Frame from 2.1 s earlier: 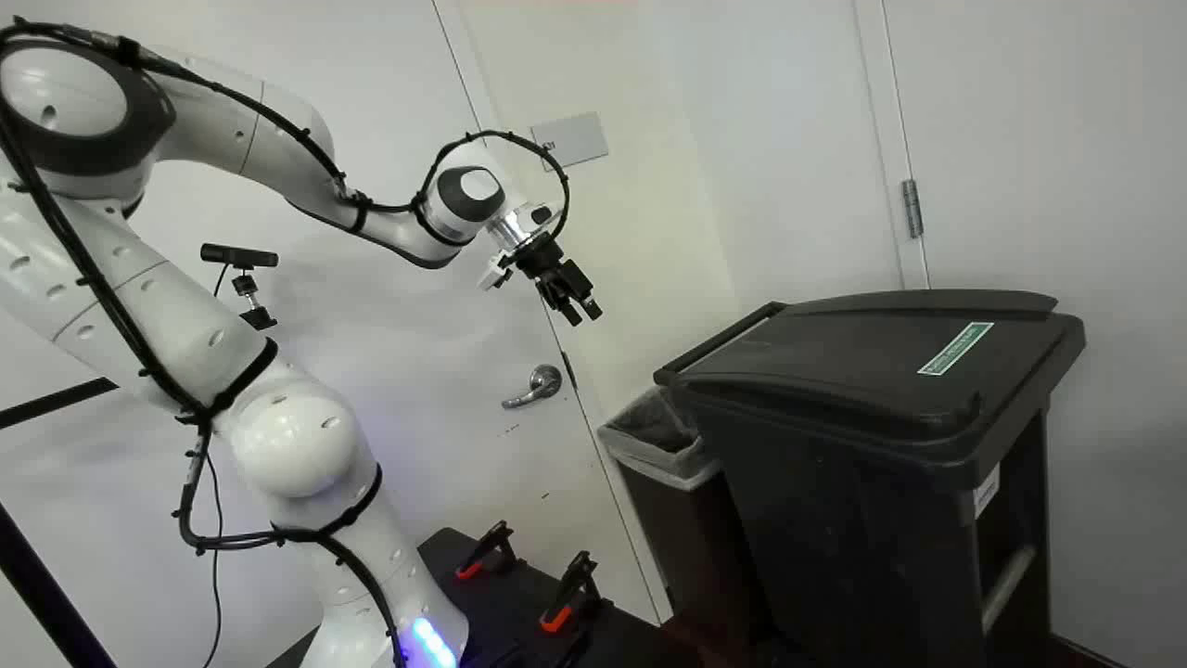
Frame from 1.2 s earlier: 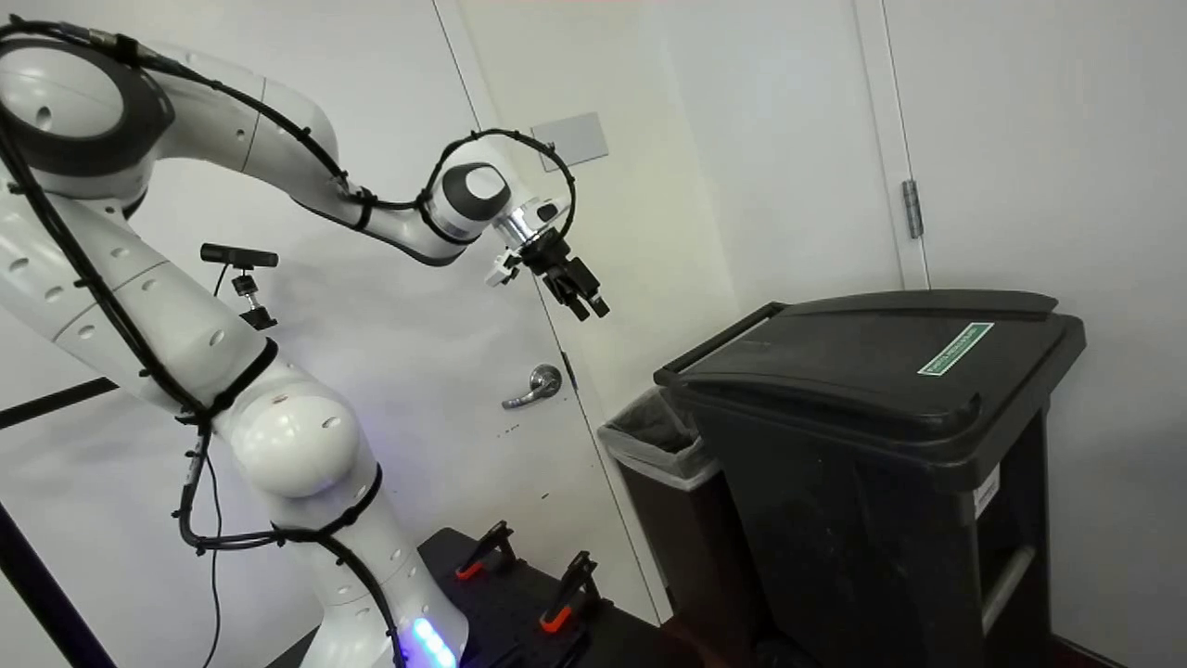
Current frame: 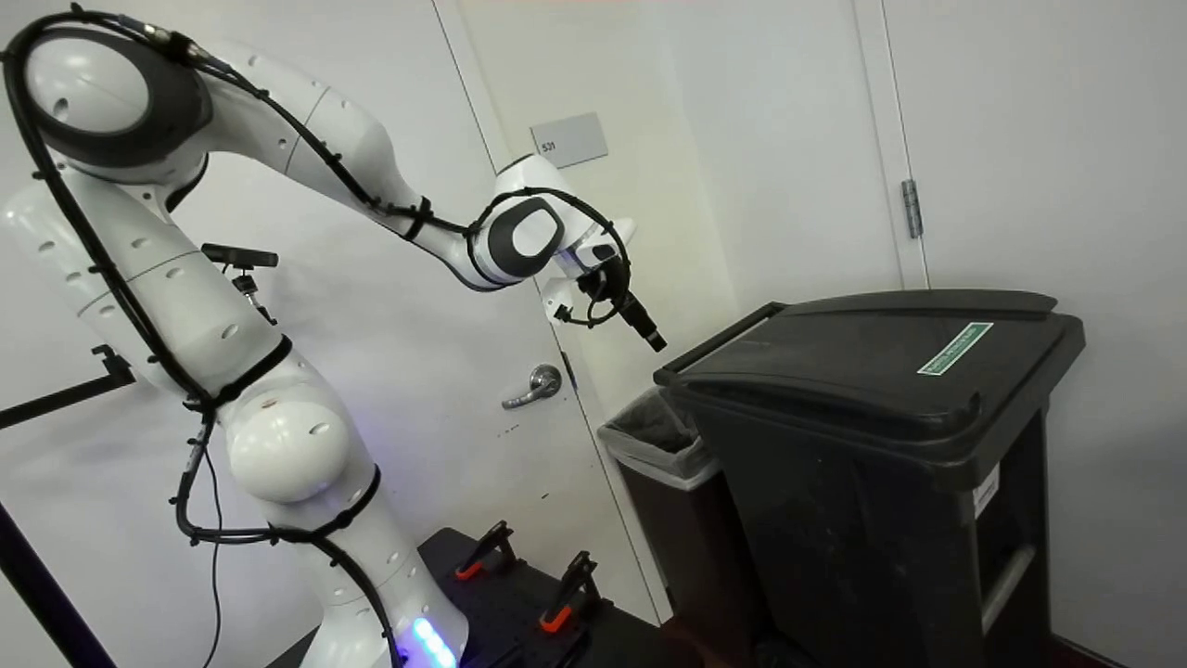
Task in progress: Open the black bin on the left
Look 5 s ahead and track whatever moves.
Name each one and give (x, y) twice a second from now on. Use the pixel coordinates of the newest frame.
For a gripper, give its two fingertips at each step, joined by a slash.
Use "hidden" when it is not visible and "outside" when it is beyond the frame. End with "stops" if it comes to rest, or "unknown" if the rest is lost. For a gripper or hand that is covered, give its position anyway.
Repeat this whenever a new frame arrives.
gripper: (664, 345)/(647, 328) (689, 355)/(674, 324) (702, 353)/(686, 319) (711, 356)/(703, 314) (724, 361)/(722, 313) (730, 363)/(728, 314) (793, 291)/(779, 241) (864, 295)/(834, 241) (854, 305)/(824, 252) (853, 303)/(816, 250) (798, 350)/(771, 297)

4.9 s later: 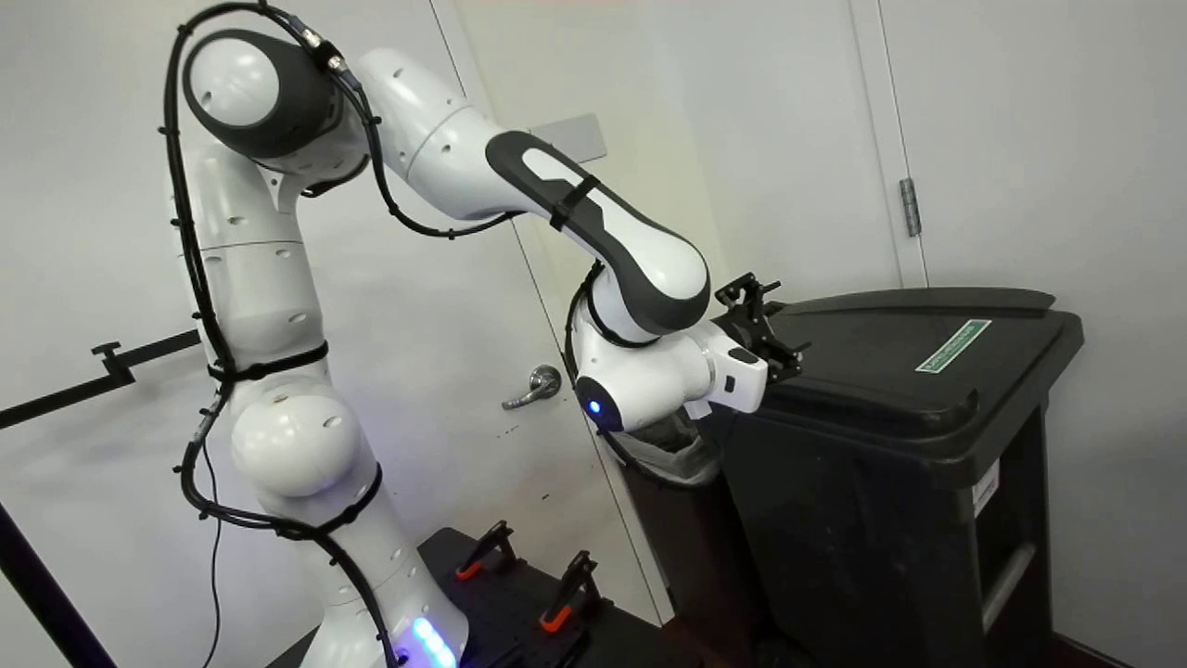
gripper: (806, 345)/(777, 291) (793, 356)/(767, 303) (792, 368)/(769, 315) (791, 402)/(779, 350) (810, 397)/(801, 345) (837, 395)/(830, 342) (845, 393)/(838, 340) (827, 389)/(818, 338) (826, 389)/(818, 345) (821, 385)/(818, 369) (821, 384)/(820, 378)

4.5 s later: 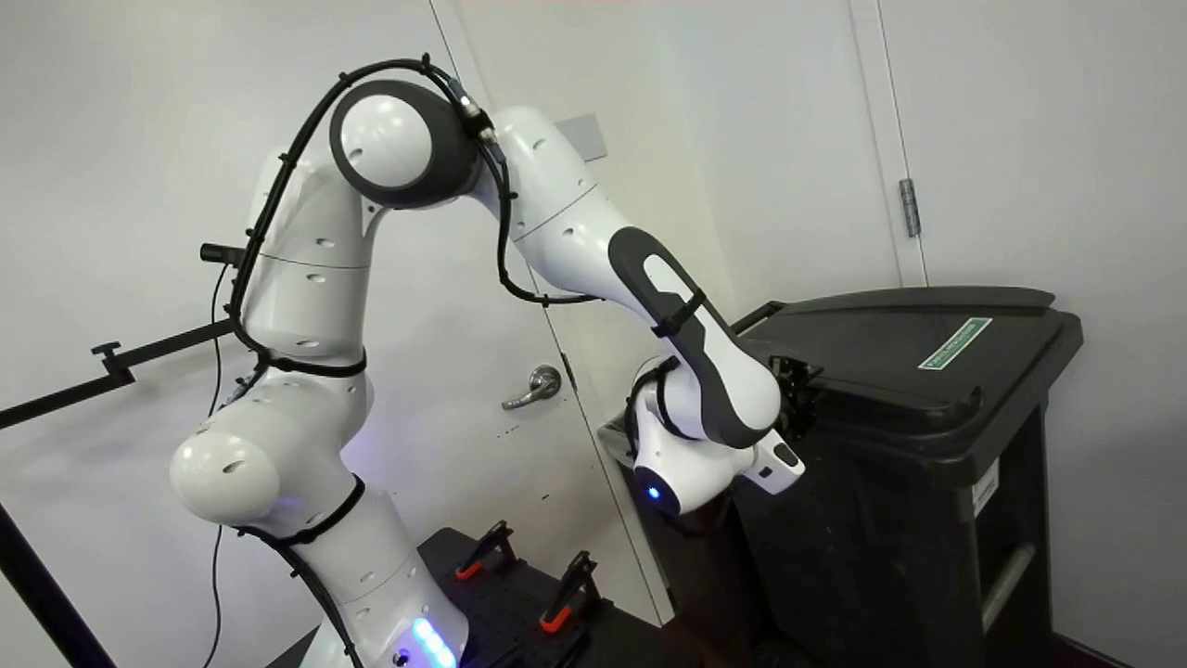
black bin lid: (874, 353) (871, 346) (869, 339) (865, 327) (861, 312) (857, 298) (852, 286) (852, 285) (853, 286) (857, 296) (861, 306)
gripper: (821, 385)/(819, 371) (821, 383)/(820, 377) (815, 368)/(813, 362) (792, 338)/(790, 332) (787, 326)/(784, 321) (786, 315)/(784, 309) (808, 288)/(806, 281) (808, 286)/(806, 279) (813, 287)/(812, 281) (827, 298)/(824, 285) (834, 314)/(824, 271)

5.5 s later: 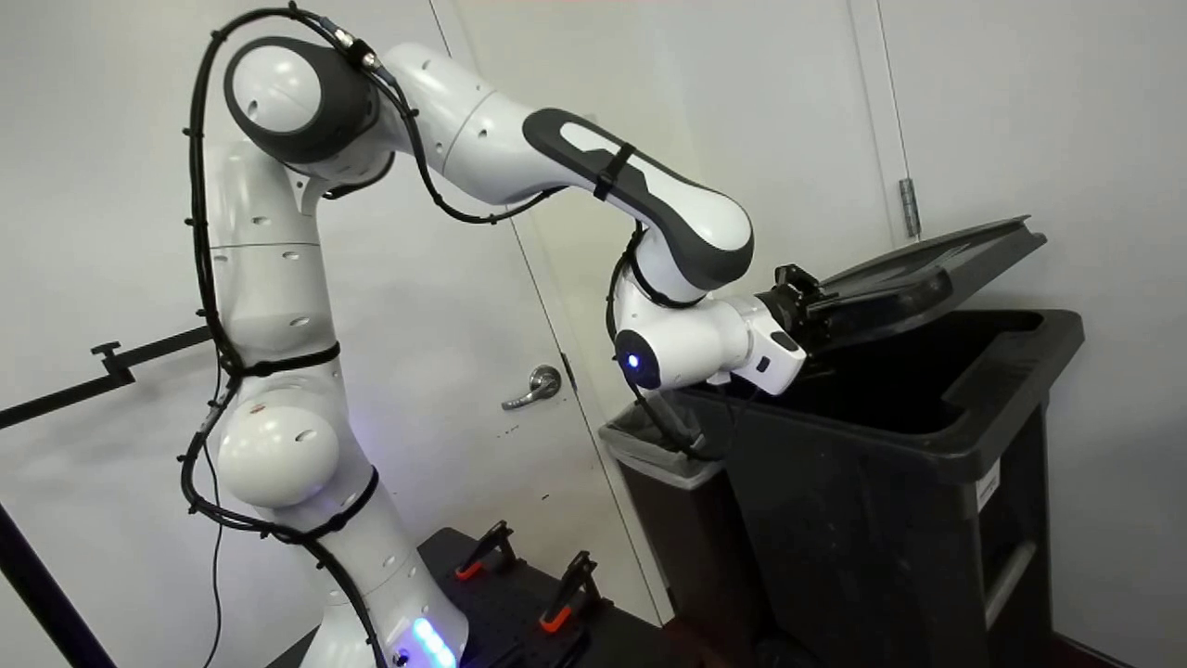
black bin lid: (862, 302) (857, 291) (848, 271) (830, 247) (816, 236) (815, 235) (821, 239) (817, 236) (798, 226) (778, 219) (766, 216)
gripper: (836, 311)/(833, 297) (833, 304)/(830, 297) (807, 274)/(803, 267) (778, 241)/(773, 235) (754, 219)/(749, 214) (758, 229)/(753, 224) (759, 231)/(755, 226) (761, 232)/(756, 227) (733, 208)/(727, 204) (712, 193)/(707, 189) (701, 186)/(696, 183)

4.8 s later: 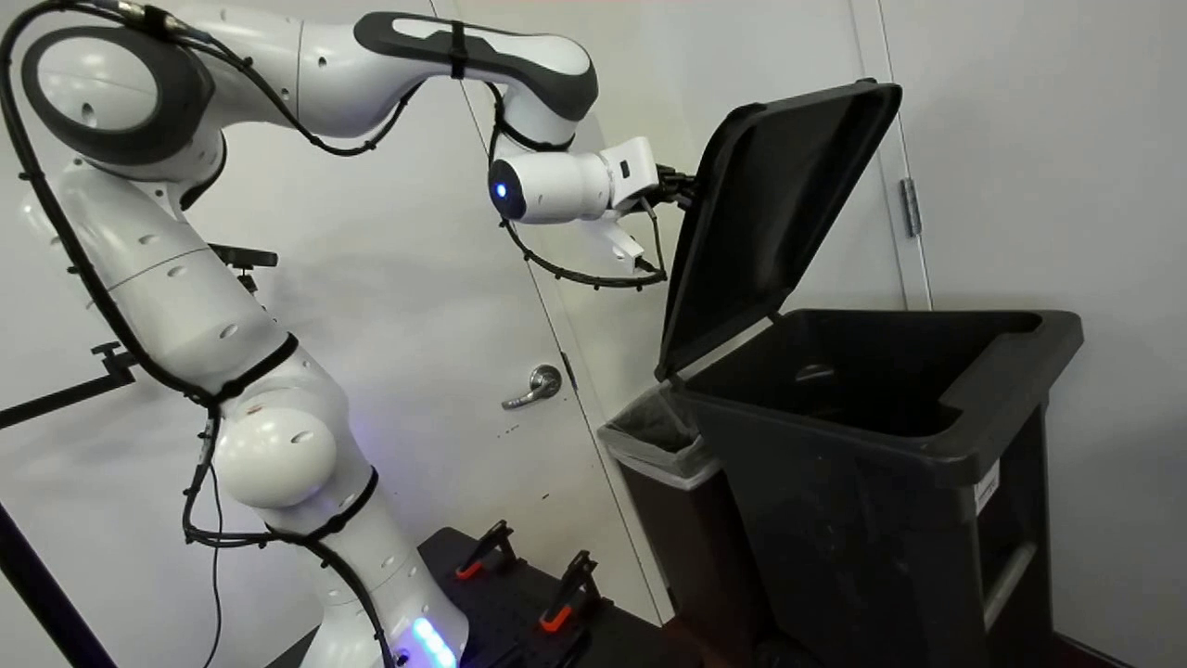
black bin lid: (772, 217) (759, 215) (747, 213) (741, 212) (739, 212) (736, 212) (722, 212) (718, 212) (718, 210) (709, 210) (702, 212)
gripper: (705, 188)/(700, 185) (690, 181)/(685, 179) (673, 174)/(668, 173) (665, 172)/(661, 172) (664, 171)/(659, 171) (663, 173)/(659, 173) (646, 166)/(642, 167) (641, 163)/(638, 164) (640, 157)/(637, 159) (630, 157)/(627, 159) (623, 158)/(620, 161)

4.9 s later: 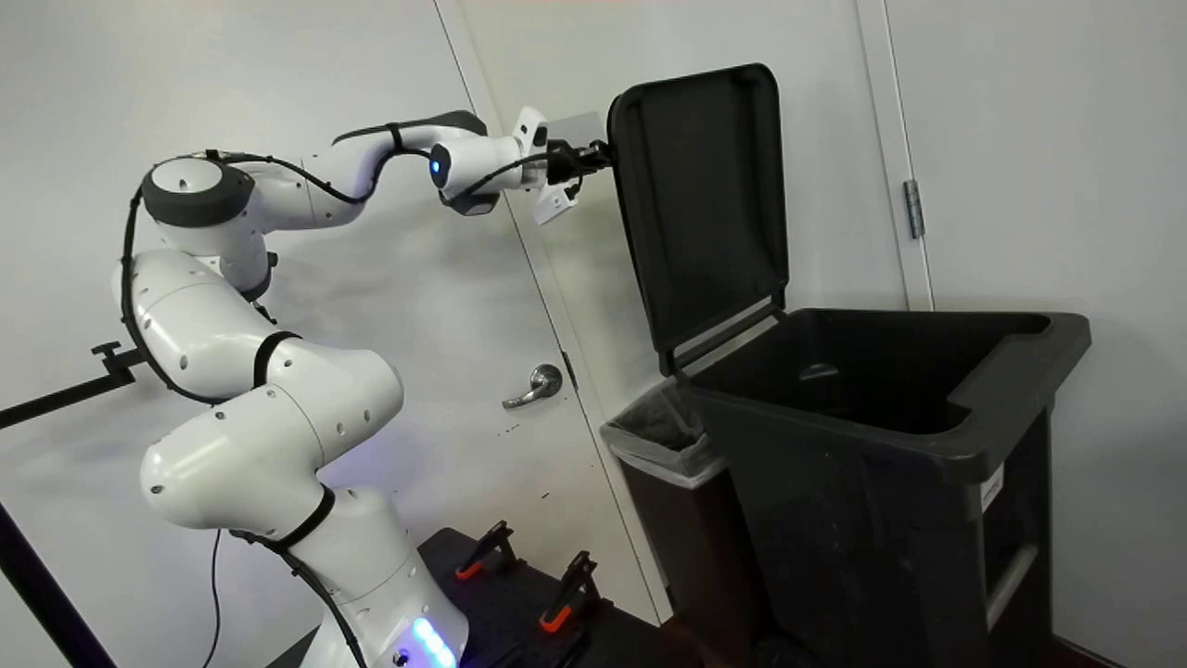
black bin lid: (703, 212) (693, 215) (688, 219) (682, 223) stops
gripper: (624, 158)/(621, 160) (614, 161)/(611, 163) (610, 163)/(606, 166) (602, 169)/(598, 171) (591, 178)/(587, 181) (587, 181)/(584, 184) (585, 183)/(582, 186) (584, 184)/(581, 187) (587, 182)/(578, 192) (595, 178)/(576, 203) (595, 183)/(585, 196)

